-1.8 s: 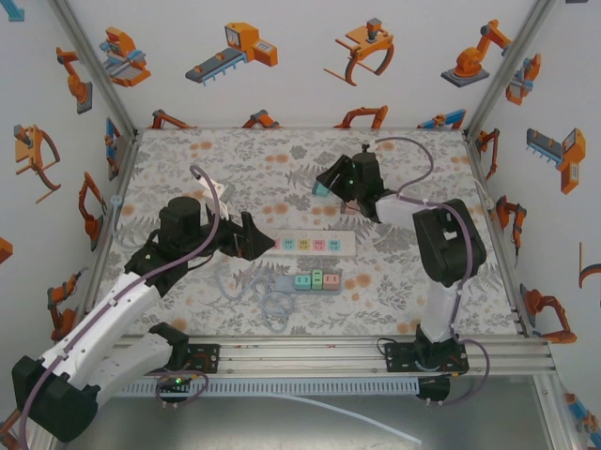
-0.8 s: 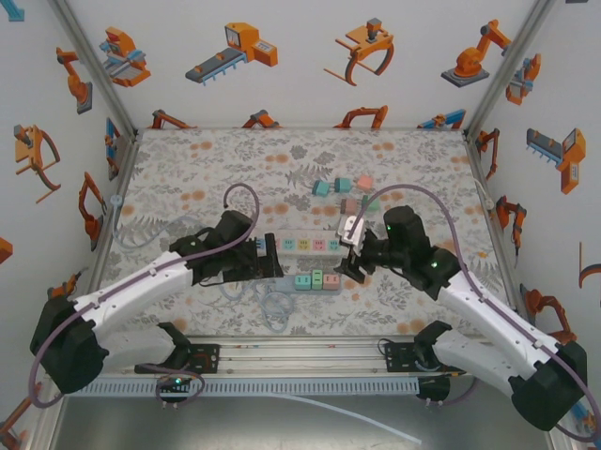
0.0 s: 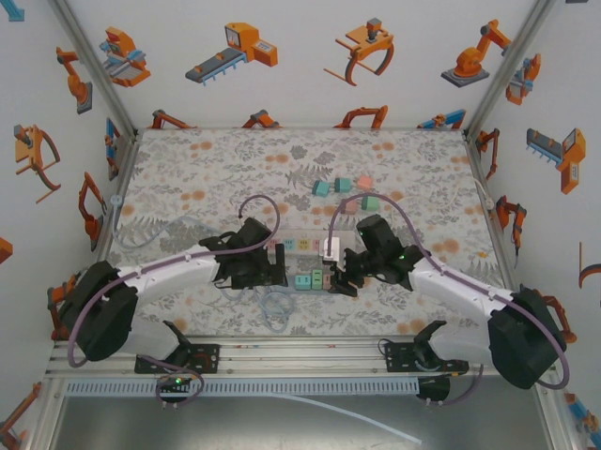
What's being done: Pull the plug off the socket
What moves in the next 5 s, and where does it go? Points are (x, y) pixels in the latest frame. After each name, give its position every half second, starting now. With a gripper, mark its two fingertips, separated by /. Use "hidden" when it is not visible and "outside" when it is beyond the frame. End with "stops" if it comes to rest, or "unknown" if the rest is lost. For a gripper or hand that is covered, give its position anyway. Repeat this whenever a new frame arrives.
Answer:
pink plug: (331, 280) (331, 280) (331, 280) (330, 275) (329, 262) (328, 232) (327, 191) (328, 196) (330, 201) stops
robot's left gripper: (254, 272)/(285, 269) (255, 272)/(286, 269) (254, 273)/(285, 270) (254, 272)/(285, 269) (247, 273)/(279, 270) (245, 240)/(275, 237) (259, 225)/(281, 235) (258, 226)/(281, 237) (255, 224)/(279, 234) (253, 225)/(278, 234) (249, 226)/(277, 233)
robot's right gripper: (320, 284)/(321, 266) (318, 282)/(319, 271) (318, 281)/(319, 271) (318, 279)/(319, 269) (319, 272)/(320, 261) (321, 223)/(327, 214) (329, 172)/(337, 172) (331, 176)/(338, 180) (330, 183)/(338, 189) (335, 190)/(345, 198) (346, 178)/(357, 186)

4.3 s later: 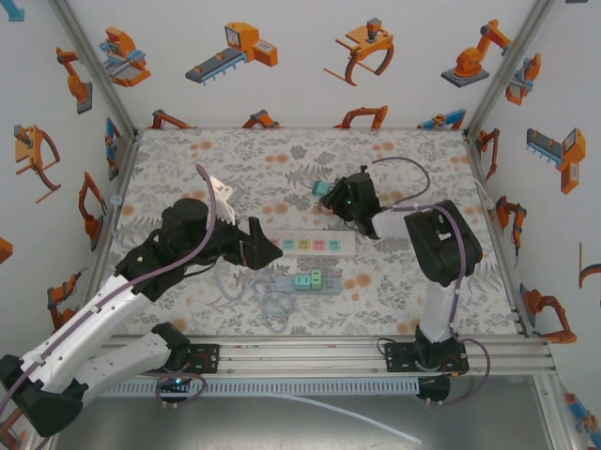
robot's left gripper: (253, 225)/(278, 234) (254, 227)/(280, 235) (245, 230)/(275, 235) (240, 239)/(272, 243) (243, 256)/(273, 261) (250, 265)/(279, 269) (257, 270)/(286, 276) (260, 267)/(289, 271) (262, 264)/(291, 268) (270, 257)/(299, 260) (277, 251)/(305, 255)
robot's right gripper: (332, 189)/(342, 196) (340, 184)/(351, 192) (343, 187)/(357, 194) (322, 240)/(339, 244) (314, 255)/(330, 258) (314, 257)/(325, 260) (314, 257)/(325, 259) (315, 257)/(326, 259) (316, 256)/(327, 258) (313, 257)/(324, 259) (313, 252)/(323, 253)

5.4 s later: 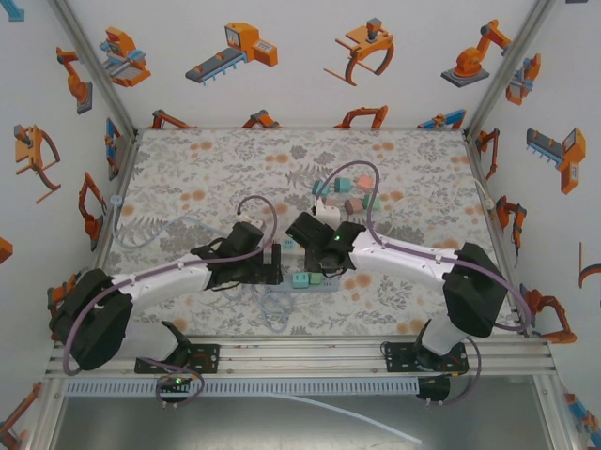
green plug: (316, 276) (316, 256) (319, 210) (311, 197) (302, 202) stops
robot's left gripper: (252, 261)/(282, 263) (232, 246)/(263, 246) (237, 233)/(263, 246) (237, 236)/(260, 252) (234, 239)/(257, 254) (236, 240)/(260, 254) (233, 240)/(258, 251) (226, 250)/(255, 250) (228, 261)/(258, 258) (229, 268)/(258, 264) (232, 271)/(261, 267)
robot's right gripper: (311, 250)/(321, 251) (311, 236)/(322, 237) (330, 179)/(339, 183) (317, 175)/(324, 180) (309, 181)/(316, 185) (308, 181)/(318, 187) (314, 181)/(325, 187) (315, 173)/(329, 169) (292, 230)/(309, 227) (292, 258)/(314, 255) (291, 265)/(308, 263)

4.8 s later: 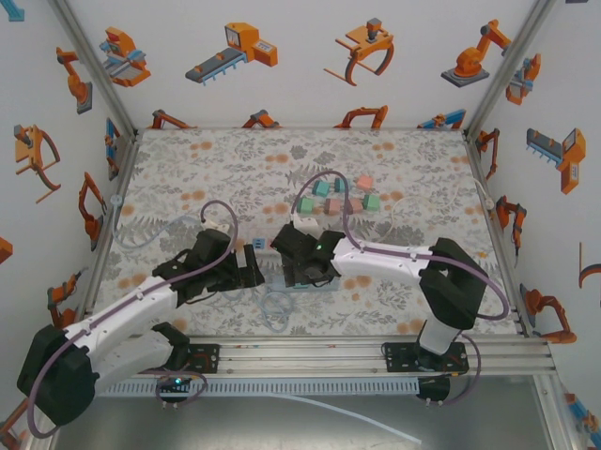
blue-grey power strip: (305, 282) (305, 282) (305, 282) (306, 282) (309, 281) (313, 282) (317, 282) (319, 281) stops
robot's left gripper: (230, 268)/(260, 264) (237, 274)/(266, 269) (251, 269)/(277, 266) (260, 271)/(280, 268) (266, 272)/(285, 269) (274, 273)/(292, 268) (283, 273)/(300, 270) (285, 274)/(304, 271) stops
robot's right gripper: (291, 265)/(312, 263) (290, 264)/(308, 263) (292, 265)/(307, 264) (292, 263)/(307, 262) (294, 263)/(309, 263) (301, 264)/(316, 263) (308, 264)/(323, 264) (311, 263)/(325, 263) (308, 264)/(323, 262) (320, 247)/(335, 248) (358, 215)/(373, 216)

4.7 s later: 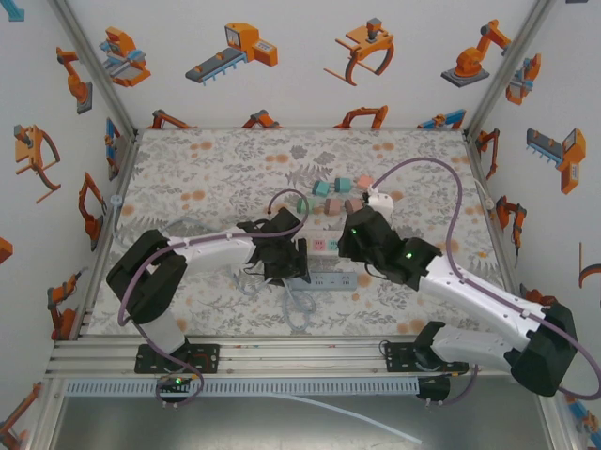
robot's left gripper: (286, 273)/(305, 271) (273, 269)/(301, 271) (257, 242)/(290, 246) (224, 234)/(254, 245) (221, 239)/(251, 249) (222, 242)/(252, 251) (219, 242)/(250, 250) (205, 238)/(239, 243) (166, 219)/(207, 220) (137, 243)/(173, 232) (137, 239)/(170, 226)
robot's right gripper: (344, 228)/(359, 230) (357, 210)/(373, 210) (328, 174)/(342, 170) (293, 146)/(304, 140) (281, 156)/(291, 151) (281, 166)/(291, 161) (282, 171)/(295, 165) (296, 143)/(314, 135) (377, 172)/(415, 172) (433, 216)/(467, 229) (417, 209)/(450, 218)

